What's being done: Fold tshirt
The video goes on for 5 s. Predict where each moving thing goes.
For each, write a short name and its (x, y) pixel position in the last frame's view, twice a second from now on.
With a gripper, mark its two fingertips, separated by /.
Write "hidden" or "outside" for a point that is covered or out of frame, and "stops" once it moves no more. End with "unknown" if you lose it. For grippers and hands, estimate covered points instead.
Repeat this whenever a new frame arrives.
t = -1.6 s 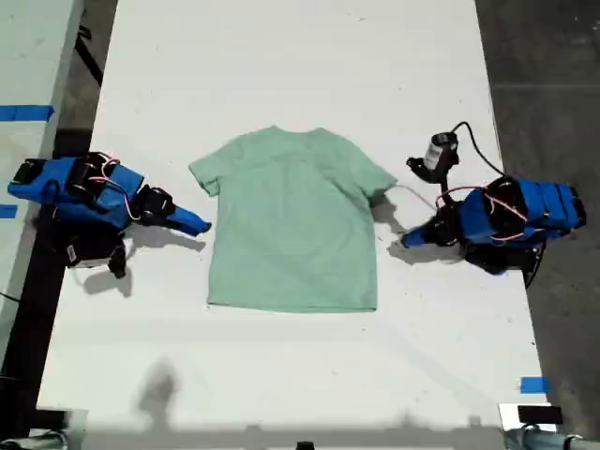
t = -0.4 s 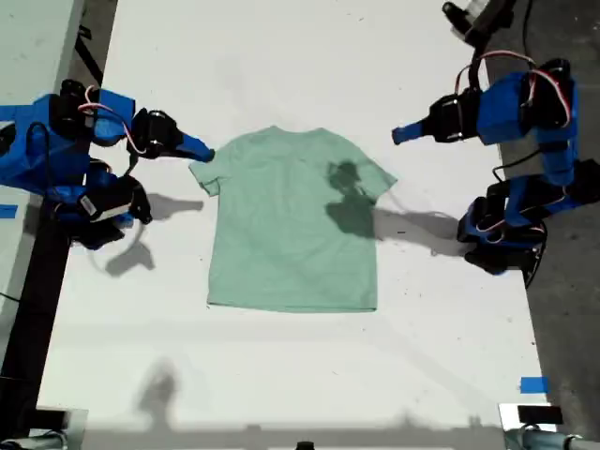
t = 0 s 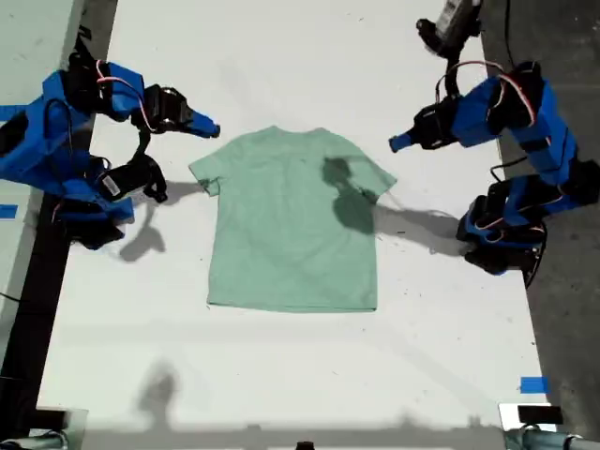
mint green t-shirt: (292, 220) (292, 220) (292, 220) (292, 220) (292, 220) (292, 220) (292, 220) (292, 220) (292, 220) (296, 219) (308, 215)
robot's left gripper: (213, 135)/(215, 134) (206, 112)/(225, 108) (207, 115)/(228, 110) (210, 120)/(231, 116) (210, 125)/(232, 122) (210, 127)/(231, 124) (209, 128)/(231, 125) (206, 131)/(228, 129) stops
robot's right gripper: (394, 141)/(394, 141) (401, 151)/(386, 156) (403, 162)/(387, 168) (396, 170)/(380, 177) (391, 171)/(389, 172) (395, 168)/(394, 169) (403, 143)/(396, 145) (395, 156)/(368, 168) (397, 167)/(370, 177) (390, 173)/(386, 175) (395, 176)/(394, 176)

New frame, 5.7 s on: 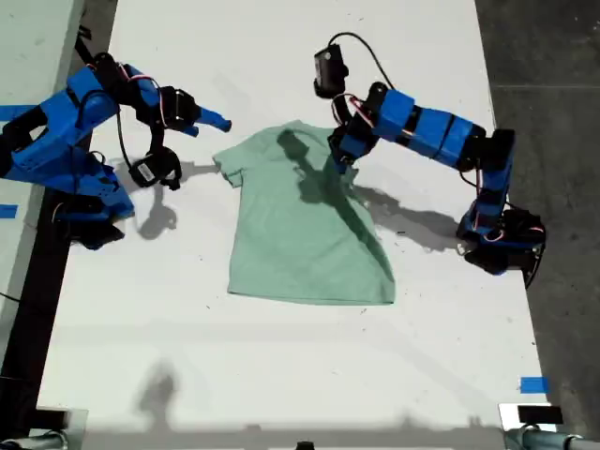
mint green t-shirt: (303, 216) (303, 217) (303, 217) (303, 217) (298, 214) (277, 203) (271, 200) (276, 202) stops
robot's left gripper: (200, 133)/(223, 130) (200, 133)/(223, 130) (200, 140)/(223, 138) (210, 152)/(233, 152) (218, 169)/(228, 169) (205, 159)/(206, 159) (264, 154)/(265, 154) (269, 154)/(294, 157) (225, 175)/(253, 176) (211, 209)/(238, 210) (206, 210)/(234, 211)
robot's right gripper: (342, 166)/(341, 166) (330, 180)/(307, 194) (371, 153)/(351, 163) (381, 156)/(364, 165) (395, 158)/(380, 165) (403, 159)/(390, 164) (408, 163)/(396, 168) (410, 167)/(399, 171) (388, 194)/(378, 200) (361, 219)/(345, 229) (353, 239)/(336, 252)

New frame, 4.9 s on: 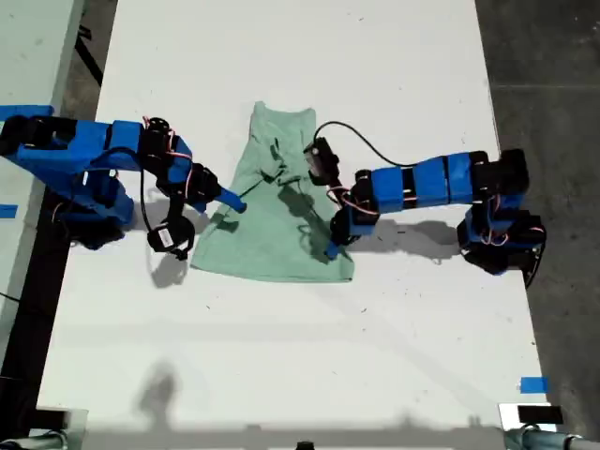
mint green t-shirt: (276, 202) (281, 201) (295, 206) (284, 202) (282, 201) (281, 201) (281, 200) (276, 200) (263, 202) (268, 199) (271, 198)
robot's left gripper: (207, 210)/(235, 211) (203, 207)/(231, 207) (204, 207)/(231, 207) (204, 208)/(231, 208) (204, 210)/(231, 211) (208, 211)/(234, 210) (215, 223)/(242, 224) (228, 224)/(233, 225) (220, 215)/(220, 215) (255, 229)/(267, 231) (228, 209)/(250, 214)
robot's right gripper: (353, 236)/(335, 250) (347, 241)/(346, 242) (367, 239)/(367, 240) (321, 241)/(320, 241) (306, 239)/(288, 251) (336, 192)/(321, 200) (346, 188)/(334, 196) (355, 197)/(344, 204) (357, 201)/(347, 208) stops

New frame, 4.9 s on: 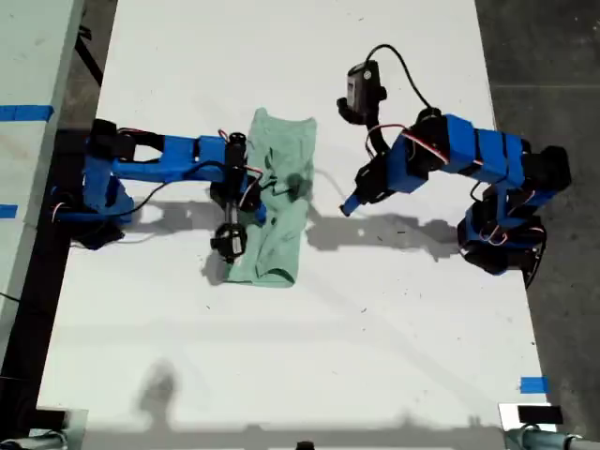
mint green t-shirt: (271, 198) (270, 198) (270, 198) (270, 198) (270, 198) (270, 204) (271, 231) (273, 230) (276, 207) stops
robot's left gripper: (235, 215)/(257, 220) (202, 210)/(223, 212) (196, 218)/(219, 221) (216, 248)/(238, 253) (217, 259)/(239, 266) (234, 268)/(236, 269) (245, 305)/(245, 306) (261, 252)/(262, 252) (258, 174)/(271, 175) (183, 81)/(205, 69) (205, 173)/(206, 172)
robot's right gripper: (360, 199)/(349, 206) (349, 206)/(339, 212) (323, 229)/(308, 241) (305, 250)/(289, 261) (293, 257)/(278, 266) (291, 267)/(288, 268) (308, 293)/(306, 295) (299, 233)/(297, 234) (309, 172)/(298, 176) (394, 107)/(371, 110) (416, 180)/(414, 180)

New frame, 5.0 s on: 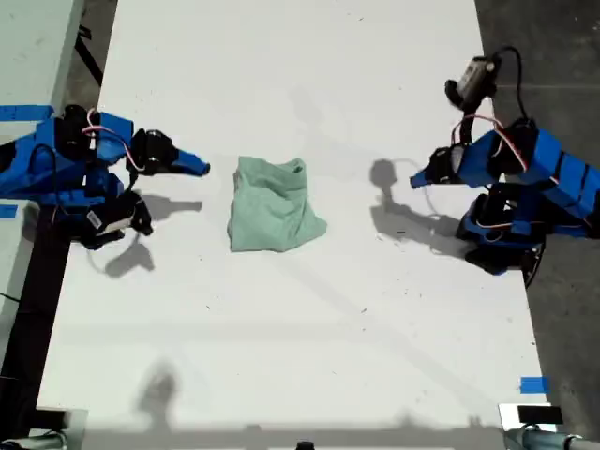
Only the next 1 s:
robot's left gripper: (205, 173)/(206, 172) (205, 221)/(207, 219) (203, 228)/(207, 225)
robot's right gripper: (416, 180)/(414, 180) (408, 235)/(408, 235) (405, 235)/(404, 236)

